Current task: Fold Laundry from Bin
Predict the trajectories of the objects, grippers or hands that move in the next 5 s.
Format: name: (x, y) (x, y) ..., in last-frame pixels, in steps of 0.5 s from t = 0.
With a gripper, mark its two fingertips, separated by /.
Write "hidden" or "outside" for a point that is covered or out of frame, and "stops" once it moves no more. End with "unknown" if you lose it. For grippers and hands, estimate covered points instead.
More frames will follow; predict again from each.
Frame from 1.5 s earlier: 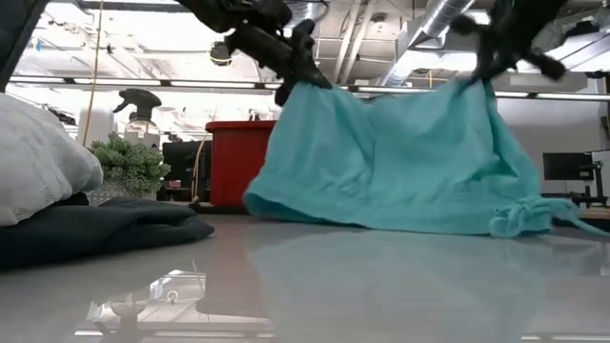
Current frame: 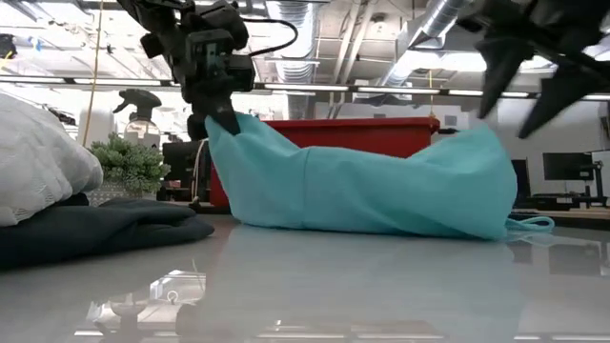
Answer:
turquoise drawstring shorts: (367, 186) (365, 190) (364, 195) (362, 196) (419, 202) (410, 212) stops
robot's left gripper: (238, 135)/(238, 135) (225, 138)/(223, 115) (227, 71)/(230, 47) (231, 67)/(237, 47) (231, 75)/(237, 58) (261, 89)/(256, 64) (288, 157)/(274, 135) (315, 183)/(308, 170) (312, 172)/(310, 171) (310, 192)/(305, 174) (320, 185)/(319, 182)
robot's right gripper: (477, 121)/(515, 139) (435, 128)/(466, 144) (461, 145)/(501, 161) (433, 146)/(435, 147) outside outside/(599, 143) outside outside outside outside outside

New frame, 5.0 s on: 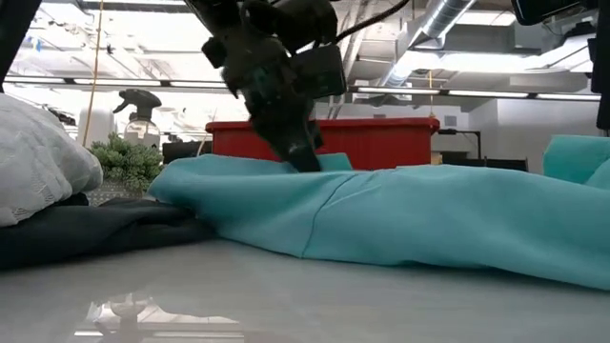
turquoise drawstring shorts: (410, 212) (375, 212) (340, 212) (319, 212) (319, 212) (319, 212) (318, 207) (315, 199) (312, 195) (307, 195) (305, 186)
robot's left gripper: (320, 185)/(319, 182) (266, 44)/(266, 44) outside outside outside outside outside outside outside outside outside
robot's right gripper: outside (550, 102)/(563, 131) (455, 97)/(462, 122) (376, 138)/(389, 153) (236, 102)/(256, 145) (245, 155)/(262, 183) (223, 9)/(223, 12) outside/(315, 111) outside outside outside

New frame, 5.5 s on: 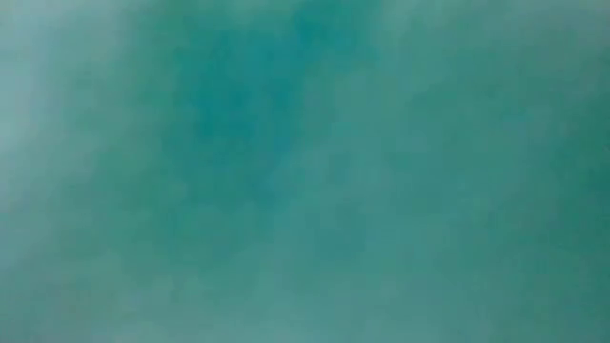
turquoise drawstring shorts: (305, 171) (305, 171) (300, 210) (326, 174) (353, 138) (349, 165) (348, 180) (348, 186) (348, 192) (348, 197) (348, 200)
robot's left gripper: outside outside outside outside (213, 44)/(213, 44) (247, 90)/(247, 90) (276, 126)/(276, 126) (280, 167)/(280, 167) (284, 148)/(291, 145) (283, 131)/(291, 122) (273, 150)/(281, 146)
robot's right gripper: outside outside outside outside (520, 40)/(520, 41) (462, 100)/(462, 100) (475, 135)/(475, 135) (470, 140)/(479, 135) (444, 129)/(463, 122) (385, 103)/(405, 103) (329, 97)/(349, 100)

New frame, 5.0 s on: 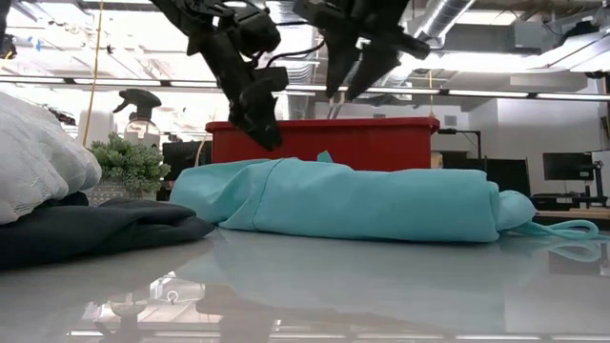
turquoise drawstring shorts: (348, 200) (348, 200) (364, 205) (374, 208) (362, 207) (357, 209) (350, 207) stops
robot's left gripper: (273, 150)/(281, 146) (300, 156)/(307, 145) (280, 200)/(288, 197) (283, 234)/(292, 234) (285, 224)/(297, 220) (293, 203)/(307, 193) (245, 170)/(262, 165) (255, 180)/(270, 171) (249, 165)/(259, 153) (248, 175)/(256, 165) (240, 212)/(250, 203)
robot's right gripper: (329, 97)/(349, 100) (346, 172)/(365, 170) (362, 222)/(375, 219) (354, 202)/(364, 198) (313, 152)/(320, 154) (317, 253)/(322, 251) (318, 254)/(322, 251) (316, 252)/(320, 250) stops

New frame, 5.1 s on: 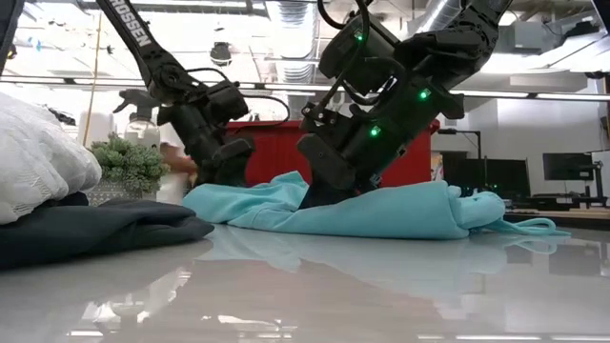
turquoise drawstring shorts: (348, 209) (356, 210) (357, 211) (342, 207) (324, 199) (308, 189) (303, 187) (298, 184) (298, 181) (309, 175) (326, 175)
robot's left gripper: (240, 215)/(251, 207) (244, 233)/(256, 228) (248, 231)/(249, 231) (249, 189)/(249, 189) (247, 172)/(247, 172) (273, 142)/(273, 142) (272, 140)/(272, 140) (262, 113)/(262, 113) (273, 108)/(273, 108) (297, 99)/(297, 99) (327, 100)/(327, 100)
robot's right gripper: (309, 249)/(314, 247) (307, 250)/(312, 249) (303, 193)/(306, 194) (336, 172)/(336, 172) (315, 216)/(315, 216) (279, 205)/(279, 205) (280, 188)/(281, 188) (327, 150)/(327, 150) (387, 188)/(387, 188) (375, 198)/(375, 197) (370, 196)/(371, 196)

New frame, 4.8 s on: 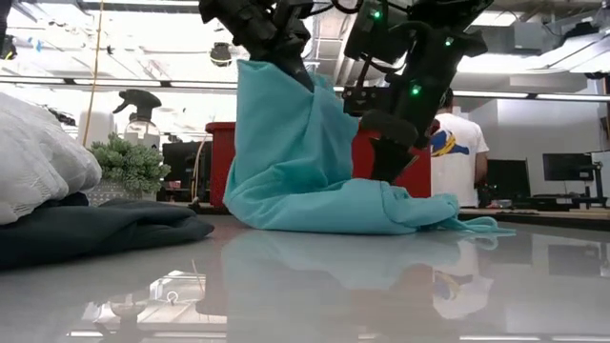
turquoise drawstring shorts: (317, 171) (338, 181) (355, 185) (356, 187) (357, 189) (365, 192) (382, 199) (386, 199) stops
robot's left gripper: (314, 90)/(314, 90) (348, 125)/(348, 125) (374, 146)/(375, 145) (371, 148)/(391, 115) (378, 80)/(395, 38) (275, 59)/(279, 34) (308, 92)/(315, 68) (325, 175)/(338, 156) (324, 169)/(338, 149) (316, 176)/(333, 151) (317, 211)/(342, 178)
robot's right gripper: (371, 196)/(371, 196) (390, 195)/(390, 195) (415, 162)/(415, 162) (424, 151)/(424, 151) (412, 106)/(413, 106) (366, 165)/(366, 165) (398, 205)/(398, 205) (409, 213)/(409, 213) (412, 148)/(412, 148) (439, 207)/(439, 207) (434, 205)/(435, 205)

